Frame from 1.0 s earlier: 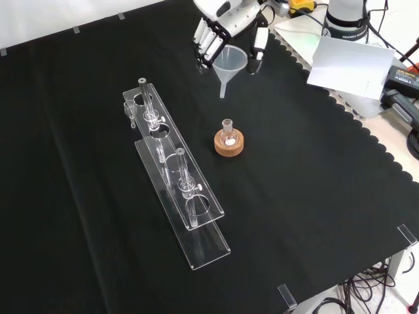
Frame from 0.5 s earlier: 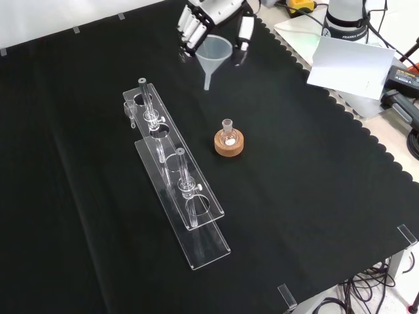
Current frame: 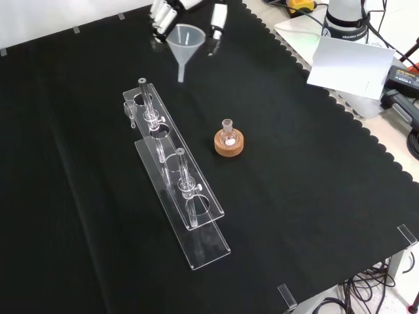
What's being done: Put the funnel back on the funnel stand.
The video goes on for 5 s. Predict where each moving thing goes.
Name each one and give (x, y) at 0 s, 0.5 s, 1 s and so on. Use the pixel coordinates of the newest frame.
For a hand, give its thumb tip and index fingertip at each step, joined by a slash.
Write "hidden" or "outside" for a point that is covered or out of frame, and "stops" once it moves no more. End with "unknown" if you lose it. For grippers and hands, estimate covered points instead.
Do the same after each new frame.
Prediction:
translucent plastic funnel: (185, 47) (163, 48) (140, 57) (130, 64) (134, 64) (142, 63) (145, 55) (146, 51) (143, 54) (141, 60) (140, 66)
white five-fingered robot hand: (211, 52)/(158, 48) (190, 53)/(136, 49) (165, 63)/(113, 59) (156, 70)/(105, 67) (158, 74)/(109, 71) (162, 78)/(118, 78) (164, 72)/(120, 69) (163, 69)/(120, 61) (159, 72)/(116, 63) (157, 78)/(115, 69) (156, 83)/(113, 74)

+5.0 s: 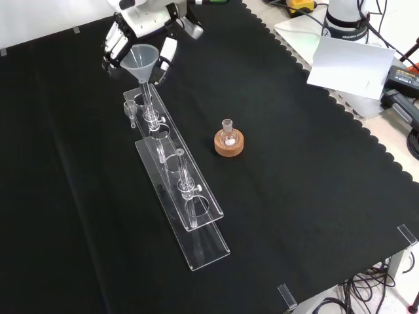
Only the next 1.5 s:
translucent plastic funnel: (140, 66) (139, 75) (138, 89) (139, 92)
white five-fingered robot hand: (156, 83)/(113, 74) (155, 91)/(113, 84) (157, 94)/(107, 88) (163, 90)/(106, 82)

